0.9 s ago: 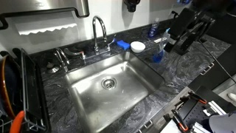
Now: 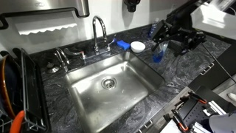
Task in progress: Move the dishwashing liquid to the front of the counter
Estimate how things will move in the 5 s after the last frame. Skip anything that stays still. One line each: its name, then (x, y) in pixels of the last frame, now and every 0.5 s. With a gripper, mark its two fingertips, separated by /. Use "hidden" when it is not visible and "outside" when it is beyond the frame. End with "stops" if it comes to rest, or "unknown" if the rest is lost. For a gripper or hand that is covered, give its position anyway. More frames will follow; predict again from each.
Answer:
clear bottle of blue dish soap: (162, 47) (162, 47) (162, 47) (162, 47) (162, 47) (161, 47) (160, 48) (165, 49) (172, 51) (175, 53) (178, 59)
black robot gripper: (153, 50)/(176, 56) (154, 44)/(177, 51) (158, 36)/(174, 43) (160, 35)/(172, 39) (161, 35)/(170, 38) (162, 36)/(168, 38) (162, 37)/(166, 39) (167, 38)/(172, 39) (174, 39)/(179, 41) (177, 40)/(182, 42) (179, 48)/(184, 50)

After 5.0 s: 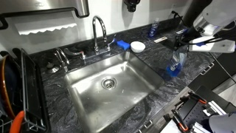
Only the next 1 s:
clear bottle of blue dish soap: (178, 59) (175, 63) (172, 64)
black robot gripper: (179, 48)/(184, 50) (177, 52)/(182, 53) (175, 52)/(180, 54)

